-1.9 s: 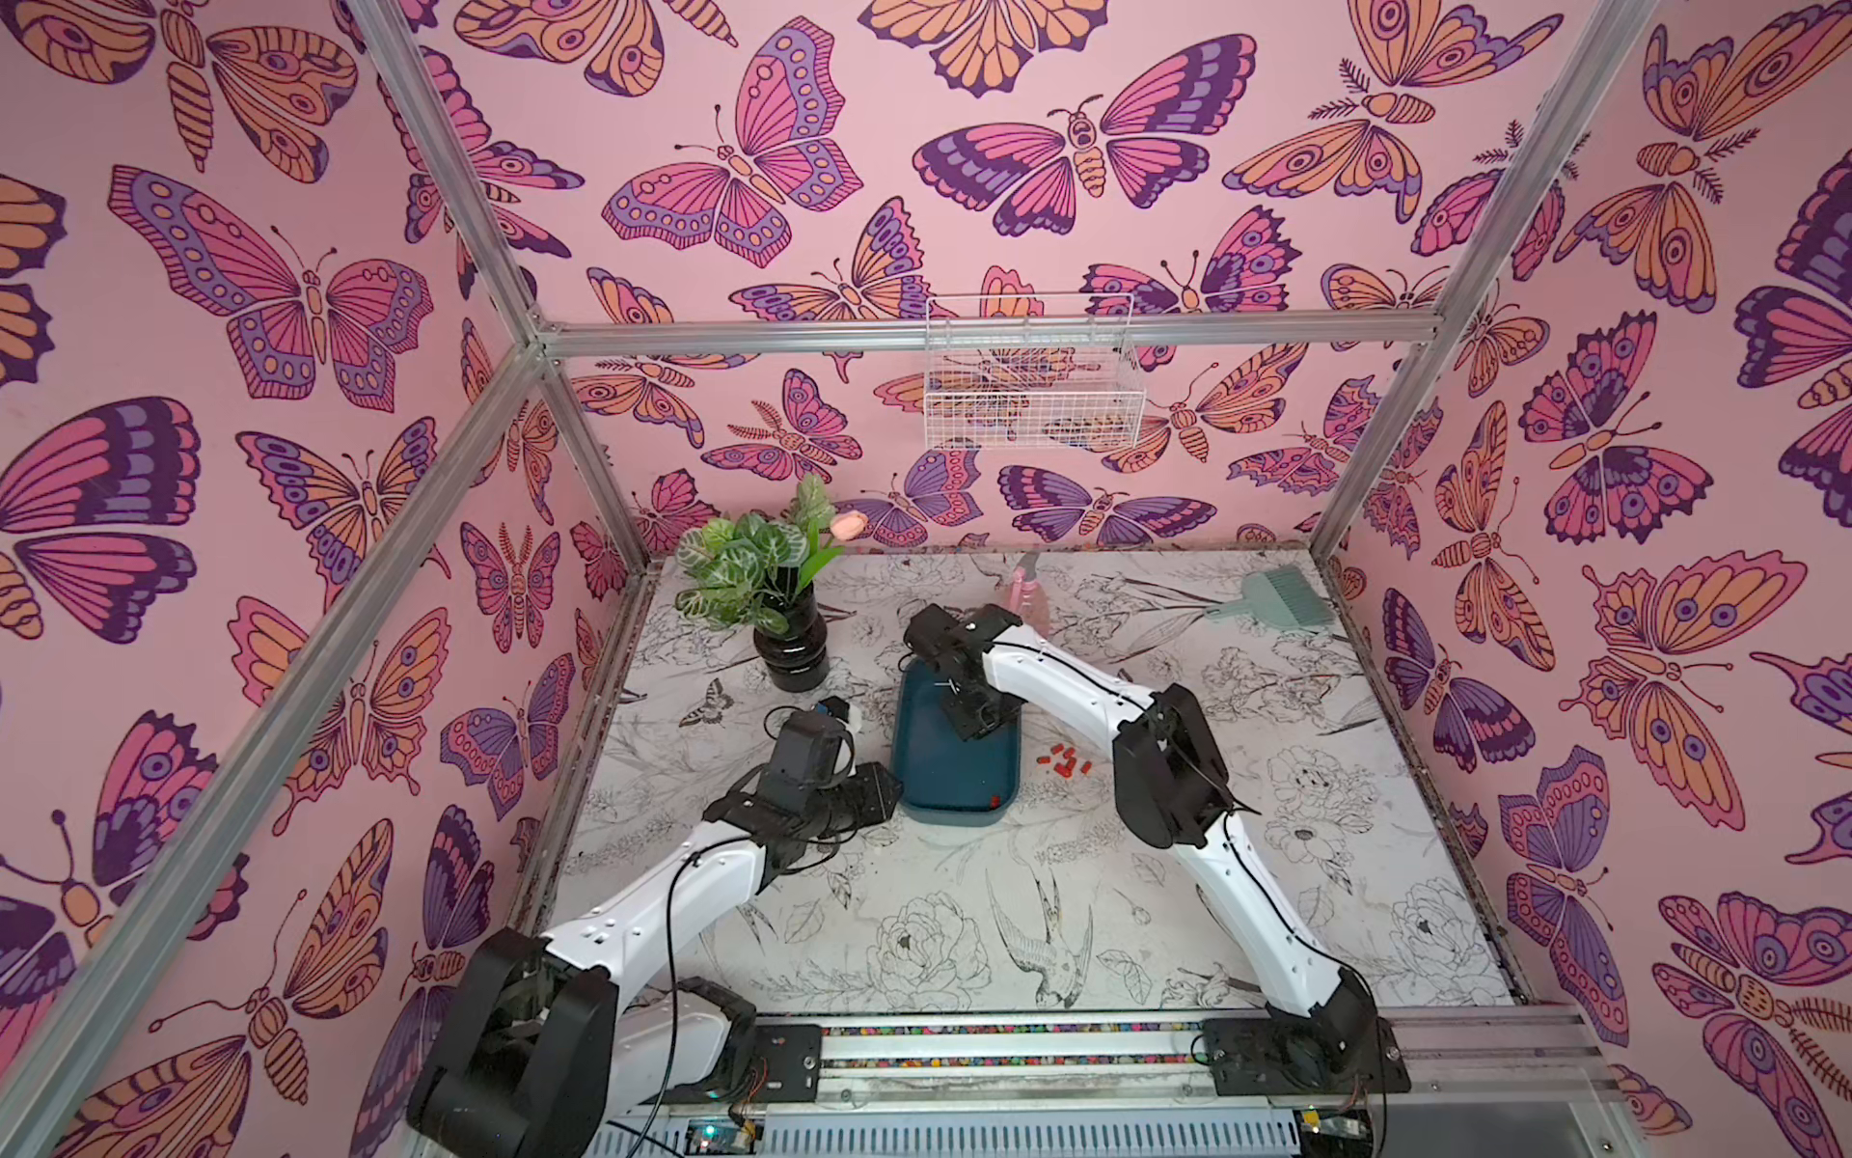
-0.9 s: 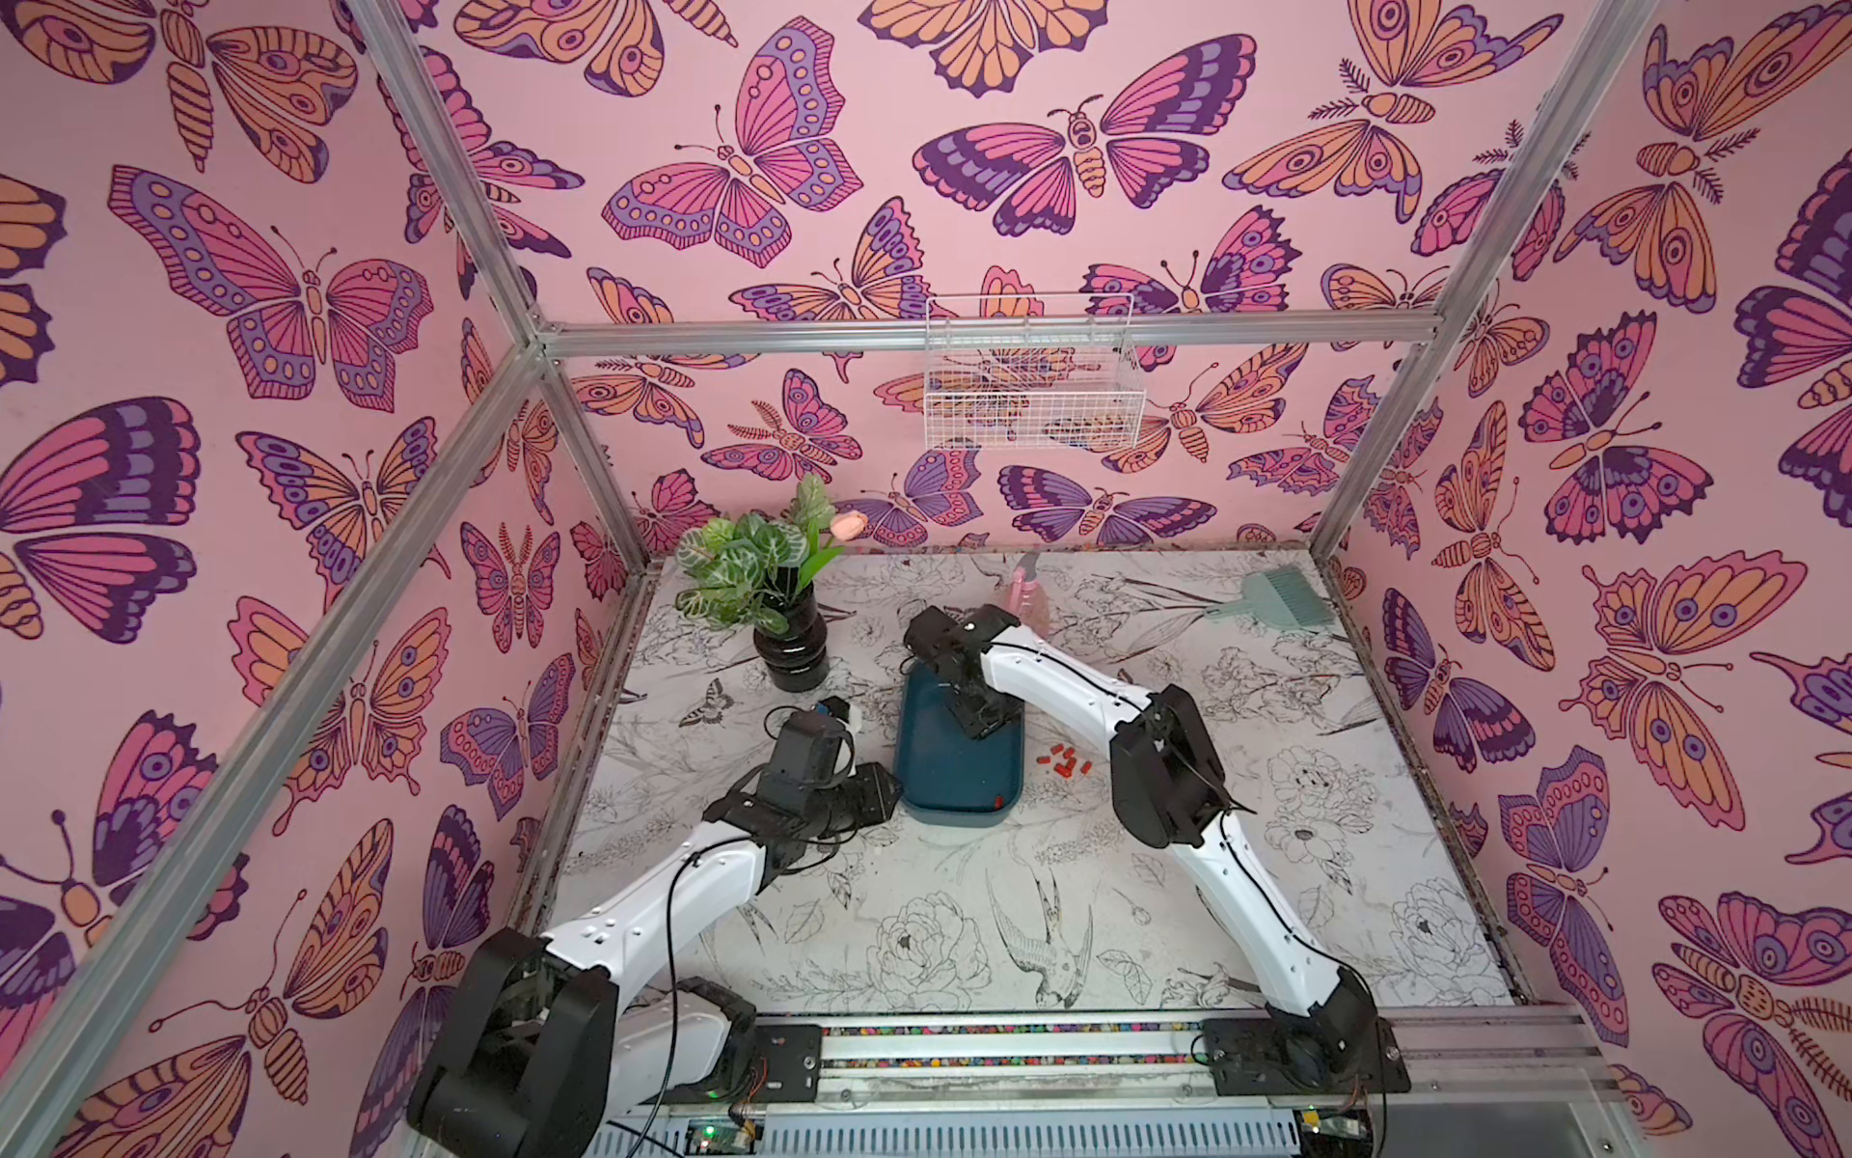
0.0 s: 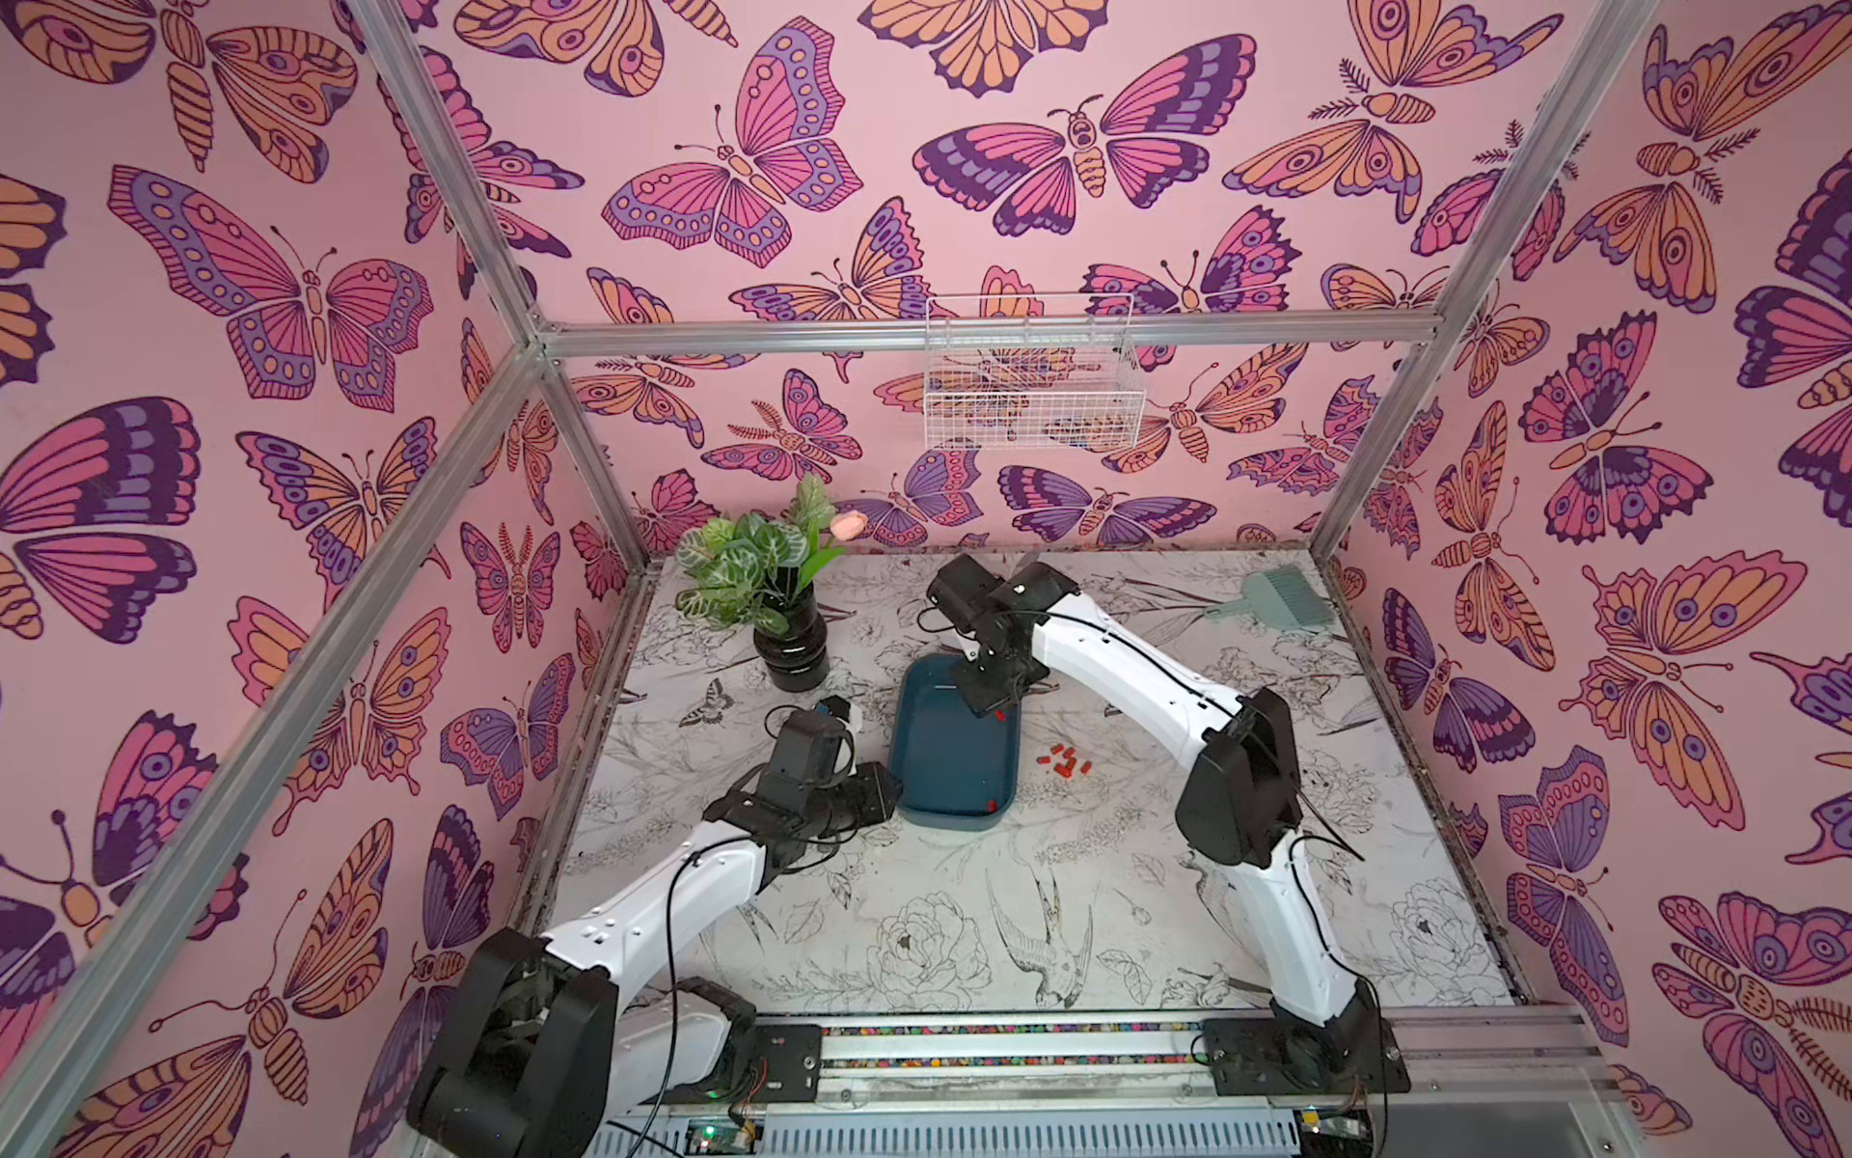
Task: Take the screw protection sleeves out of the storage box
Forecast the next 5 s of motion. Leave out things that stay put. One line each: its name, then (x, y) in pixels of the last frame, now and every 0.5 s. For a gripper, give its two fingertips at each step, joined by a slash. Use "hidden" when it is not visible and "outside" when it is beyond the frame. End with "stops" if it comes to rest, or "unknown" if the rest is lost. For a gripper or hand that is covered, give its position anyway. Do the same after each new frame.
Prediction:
robot's left gripper: (887, 790)/(901, 786) (887, 787)/(901, 783) (883, 775)/(897, 772) (859, 763)/(874, 758) (857, 767)/(871, 762) (867, 787)/(881, 782) (881, 799)/(895, 795) (885, 795)/(900, 792) (886, 783)/(901, 780) (881, 772)/(895, 769) (880, 769)/(895, 766)
robot's right gripper: (989, 699)/(990, 699) (1023, 708)/(1024, 707) (1078, 725)/(1079, 725) (1098, 739)/(1099, 739) (1094, 734)/(1095, 734) (1092, 736)/(1093, 736) (1090, 742)/(1091, 742) (1091, 751)/(1092, 750) (1104, 755)/(1105, 755) stops

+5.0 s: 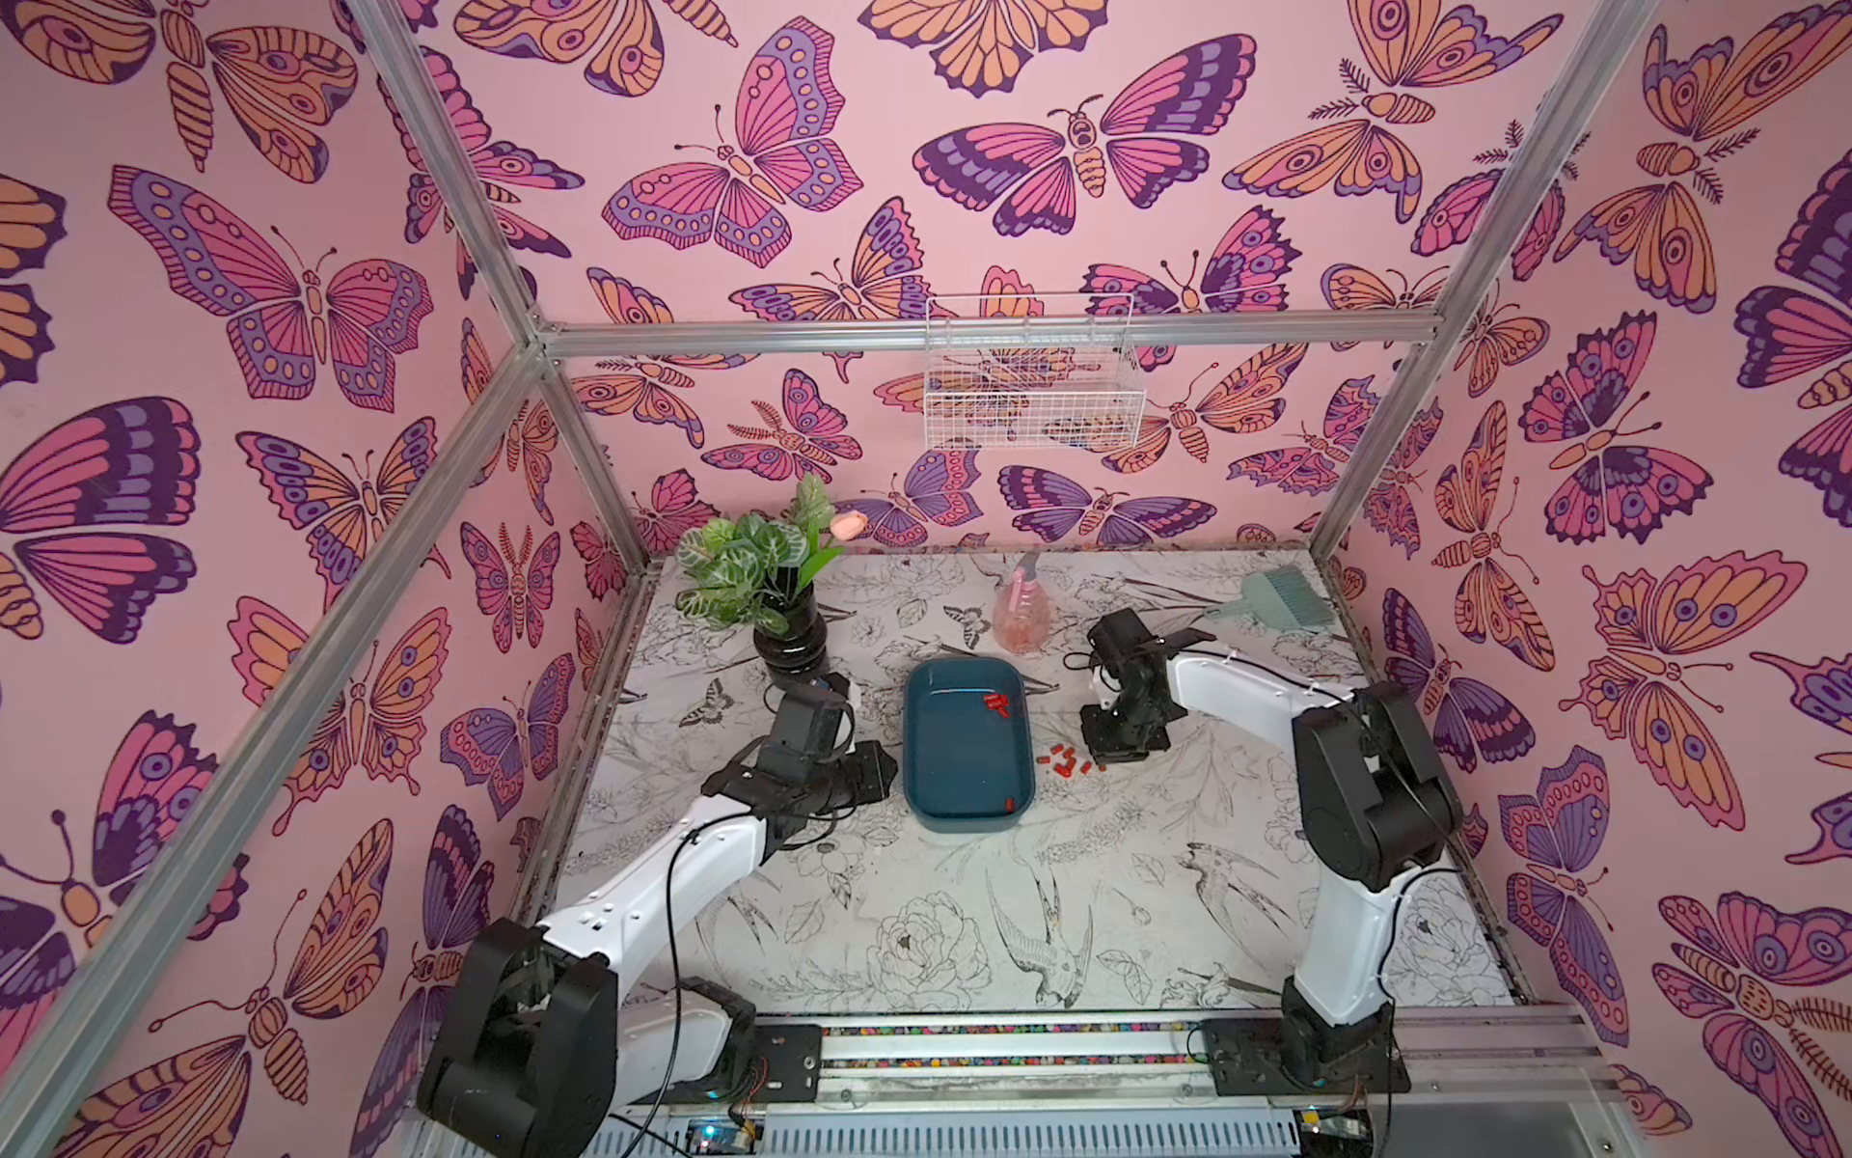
robot's left gripper: (880, 769)/(895, 766) (891, 738)/(906, 734) (946, 737)/(961, 735) (971, 722)/(985, 719) (978, 717)/(990, 714) (995, 713)/(1006, 710) stops
robot's right gripper: (1096, 761)/(1104, 760) (1093, 740)/(1116, 740) (1129, 724)/(1155, 722) (1170, 744)/(1197, 743) (1179, 749)/(1208, 749) (1185, 767)/(1215, 767) stops

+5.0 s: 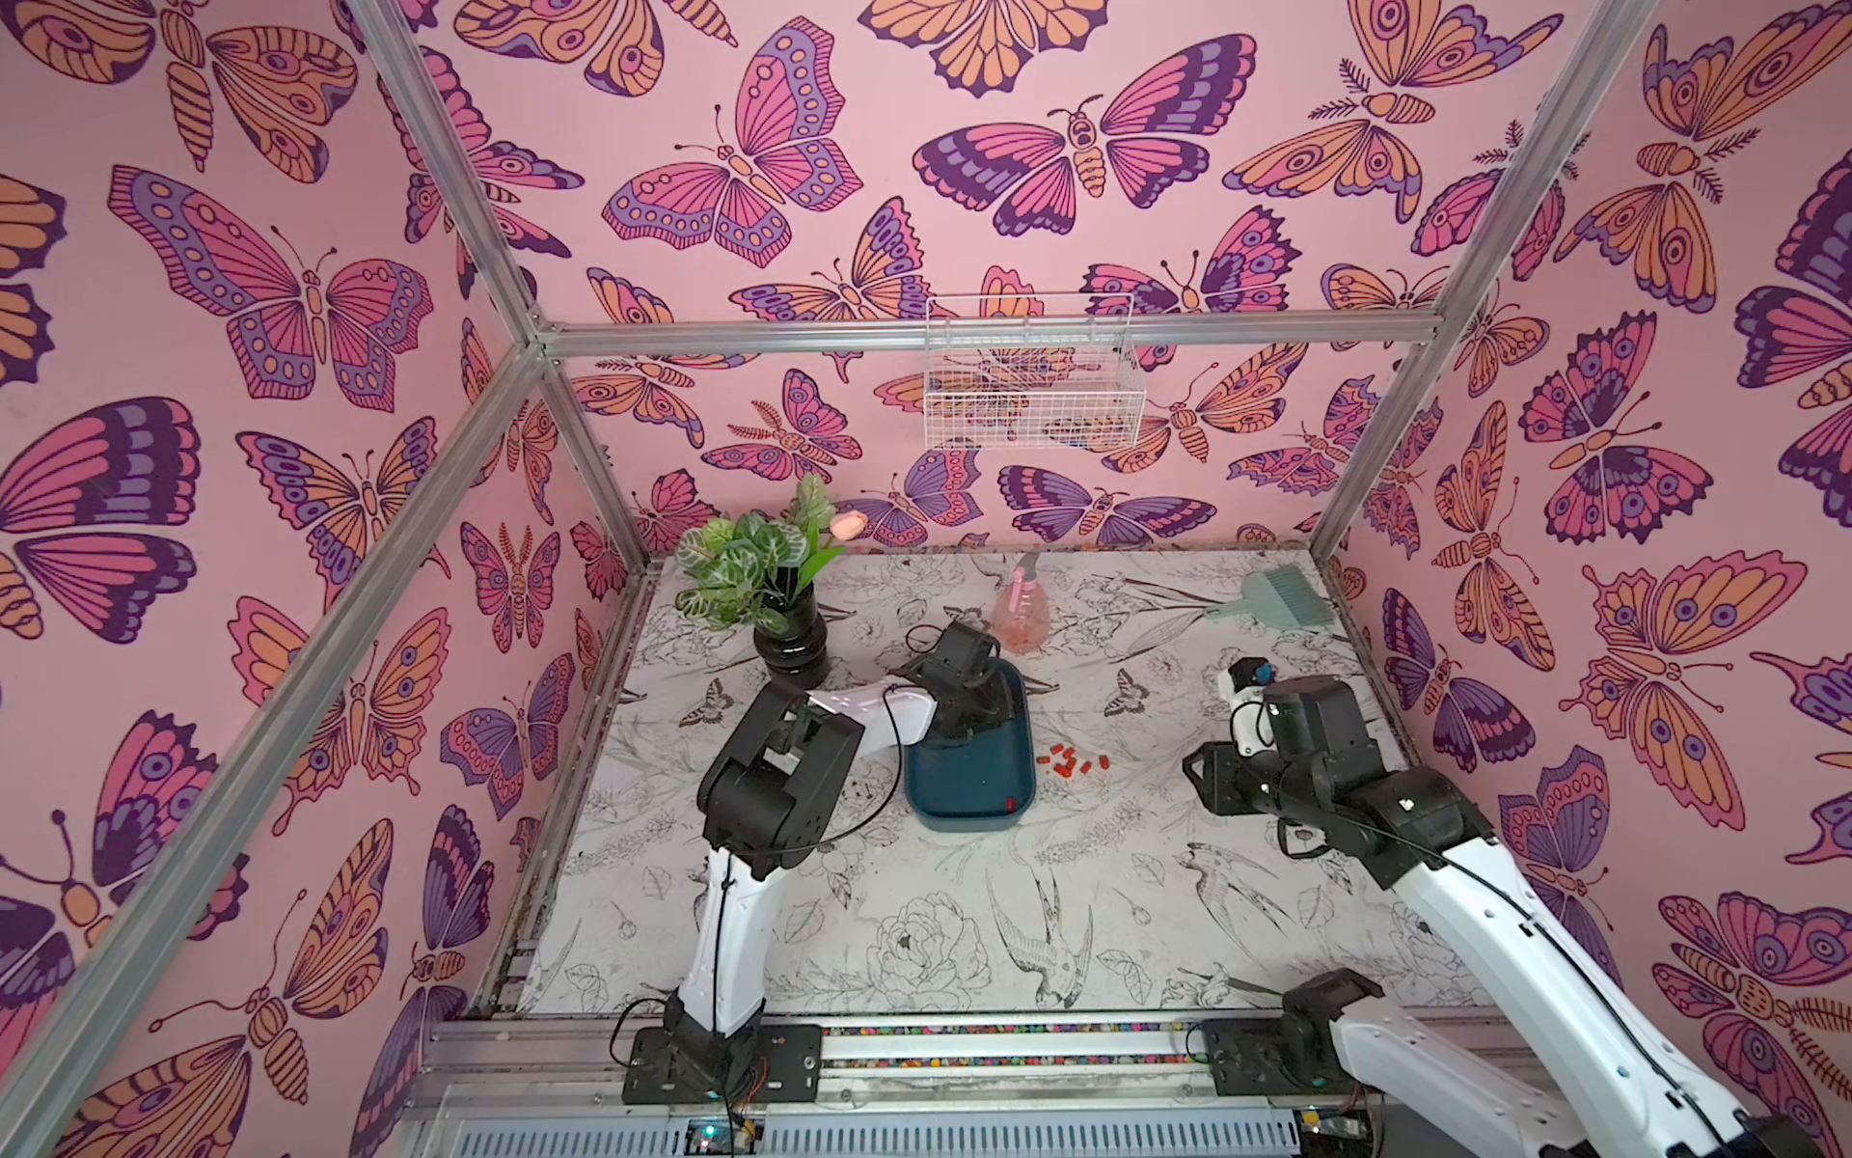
robot's left gripper: (1004, 711)/(1006, 711) (1001, 717)/(1004, 716) (1010, 711)/(1013, 710) (1044, 708)/(1049, 708) (1089, 720)/(1094, 721) (1098, 735)/(1103, 735) (1094, 740)/(1099, 741) (1090, 748)/(1095, 749) (1086, 750)/(1091, 751) (1077, 747)/(1088, 748) (1083, 734)/(1099, 737)

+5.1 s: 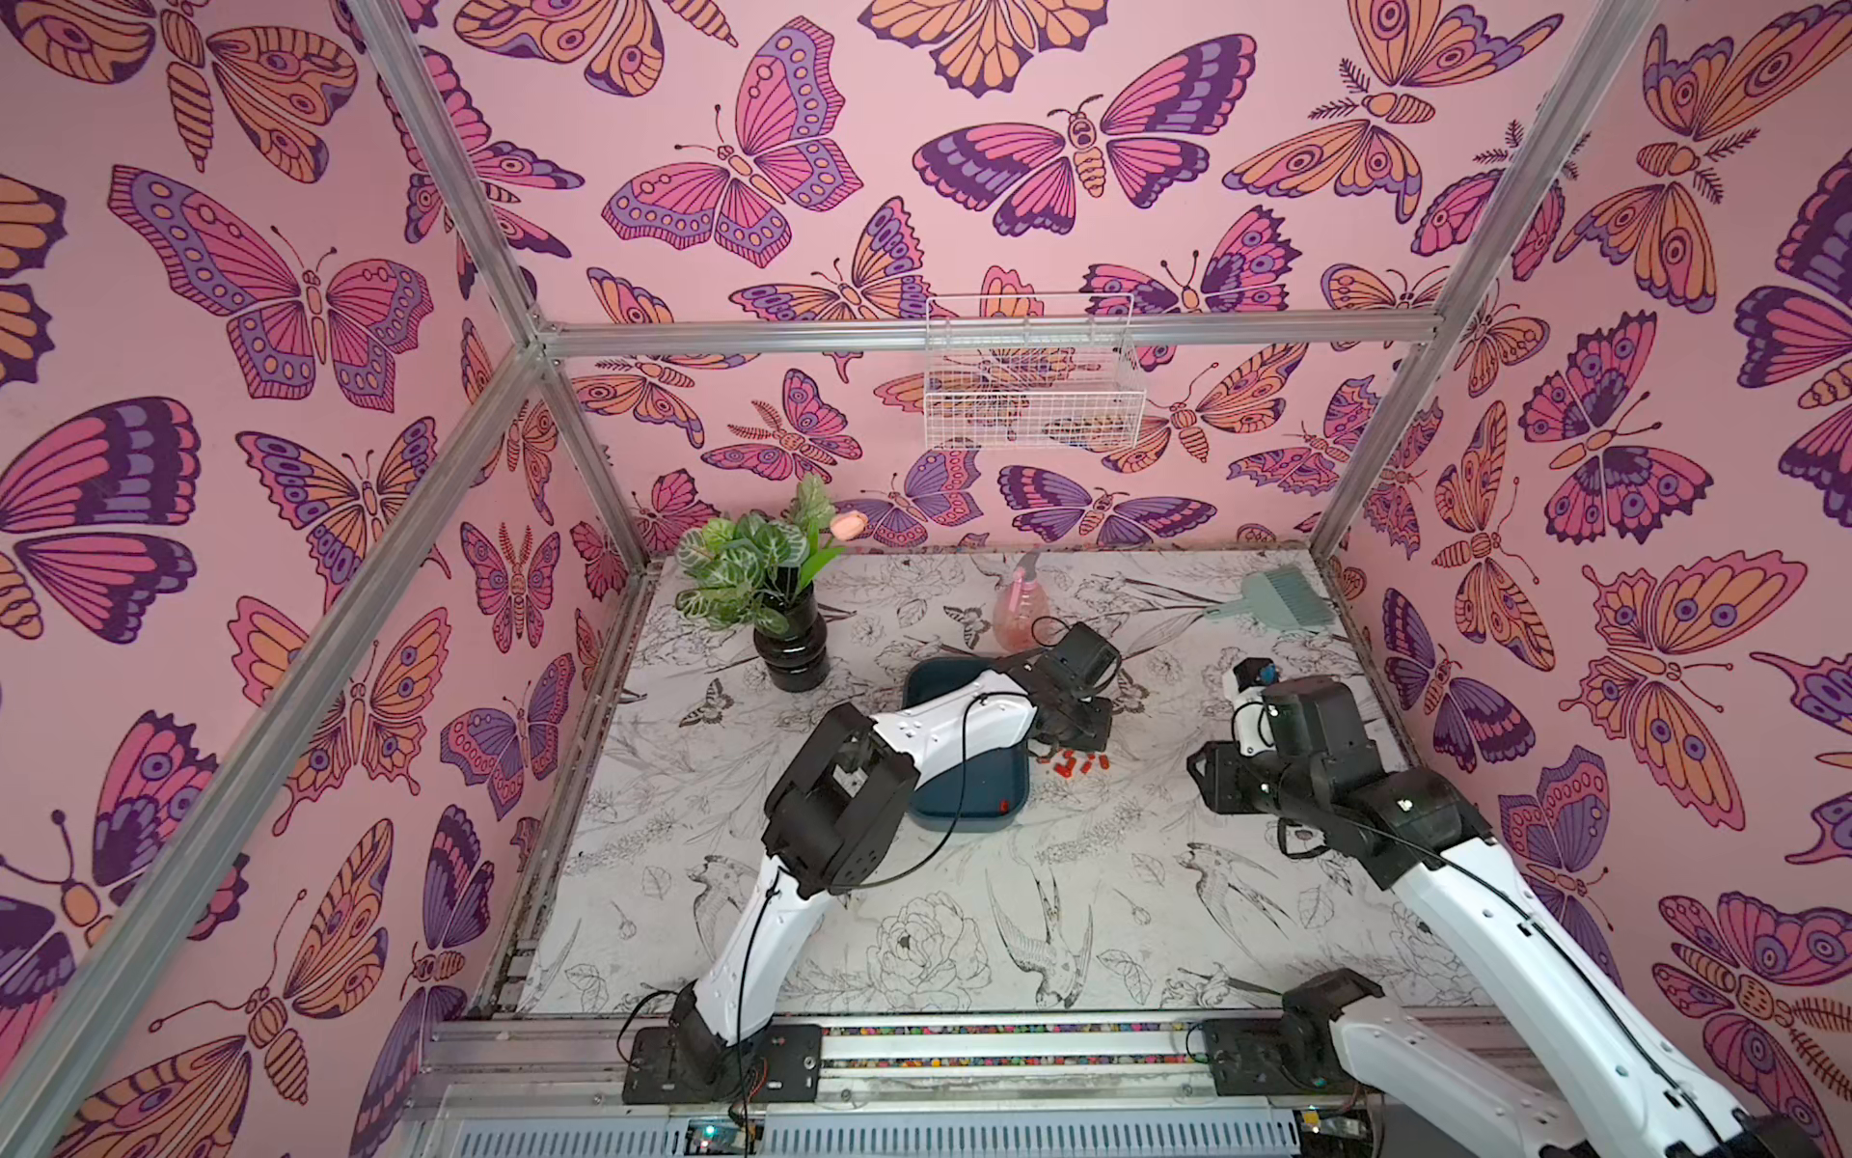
robot's left gripper: (1084, 732)/(1100, 734) (1085, 679)/(1105, 681) (972, 702)/(993, 700) (930, 707)/(957, 698) (971, 721)/(993, 713) (982, 701)/(1000, 695) stops

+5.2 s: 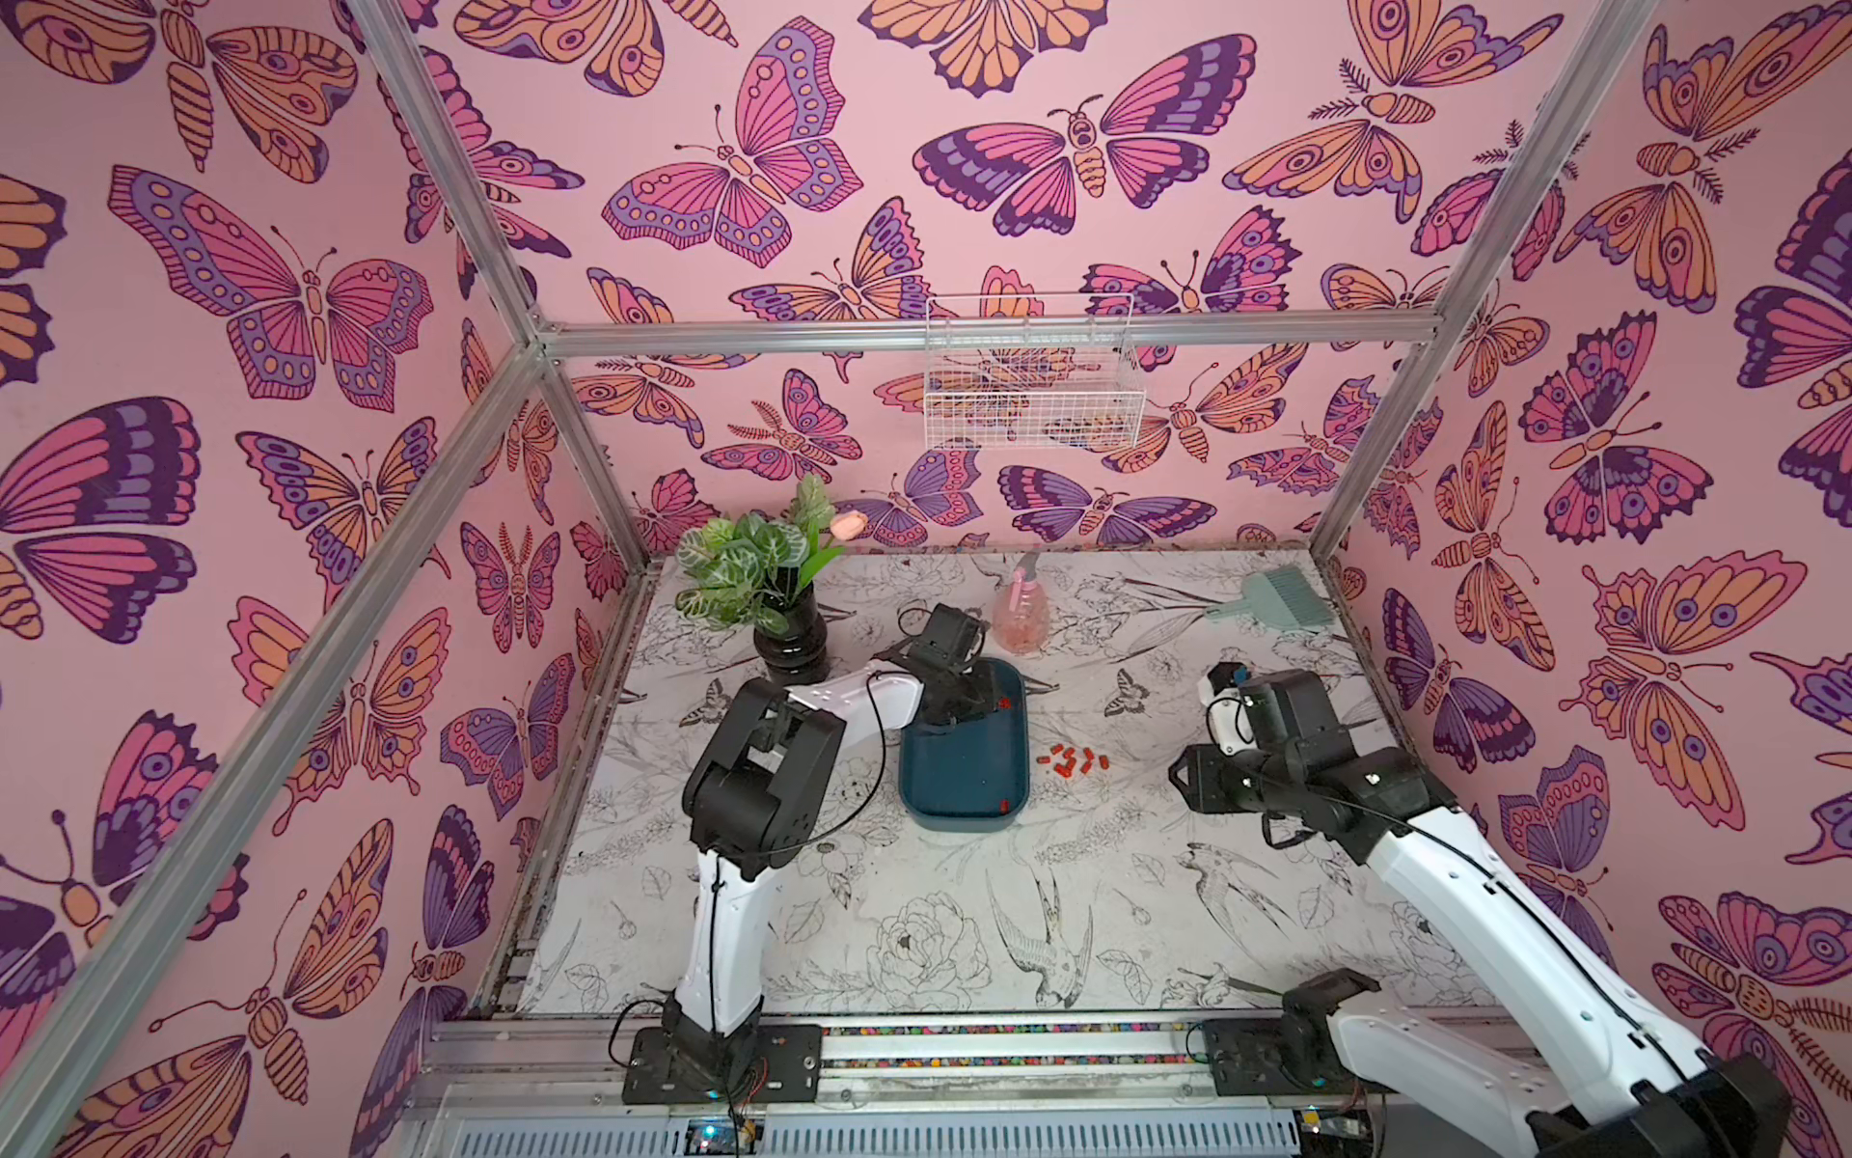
robot's left gripper: (989, 702)/(991, 702) (985, 701)/(997, 699) (977, 700)/(995, 697) (970, 699)/(991, 696) (977, 701)/(987, 699) (982, 700)/(983, 700) (983, 677)/(985, 676) (995, 703)/(996, 703) (943, 703)/(985, 698) (935, 702)/(972, 701) (964, 700)/(1000, 702)

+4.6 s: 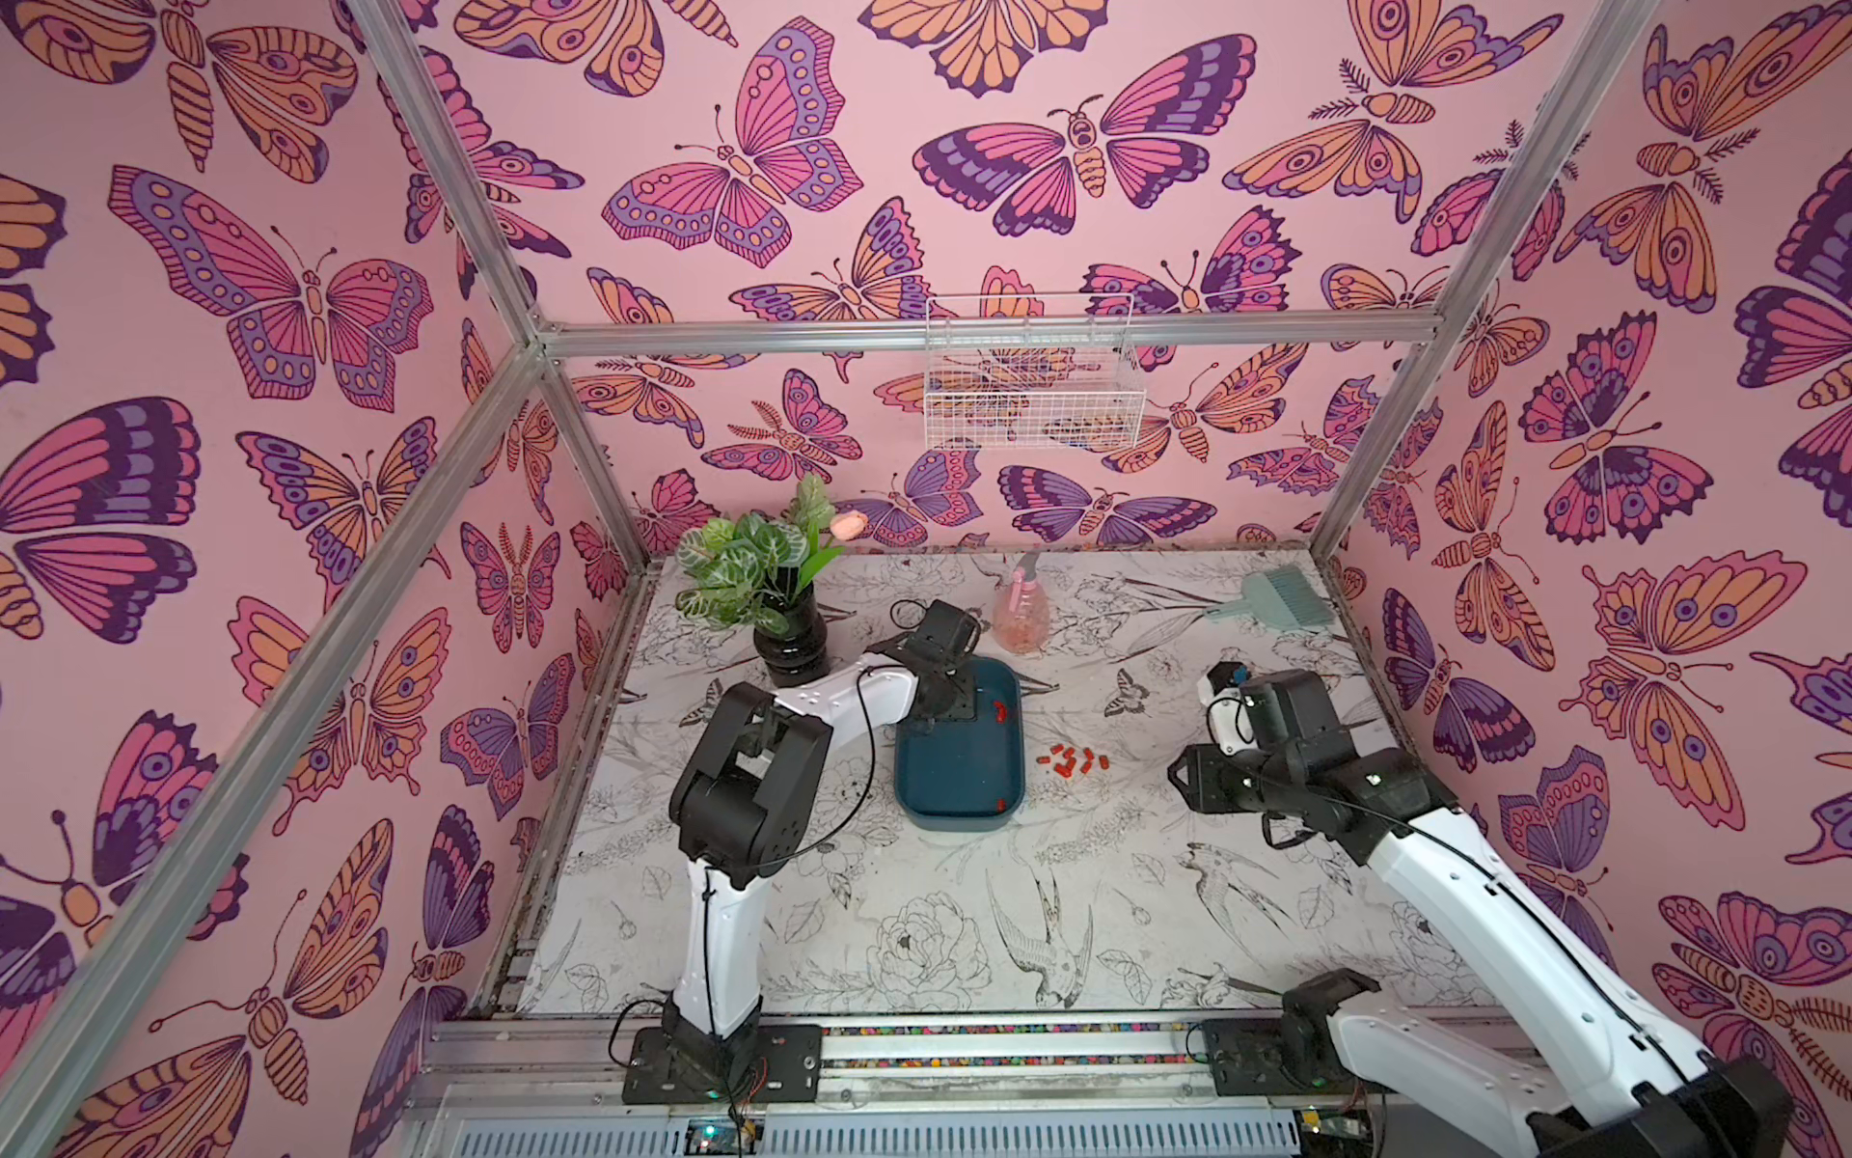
robot's left gripper: (932, 703)/(970, 702) (979, 687)/(1017, 690) (865, 714)/(907, 708) (828, 741)/(863, 730) (849, 756)/(882, 745) (855, 759)/(887, 748) stops
robot's right gripper: (1169, 774)/(1198, 773) (1158, 770)/(1187, 770) (1033, 706)/(1057, 705) (951, 679)/(972, 680) (927, 685)/(945, 686) (916, 698)/(932, 698) (918, 706)/(933, 706) (916, 708)/(929, 708) (917, 711)/(922, 711) (925, 701)/(929, 701) (951, 679)/(955, 679)

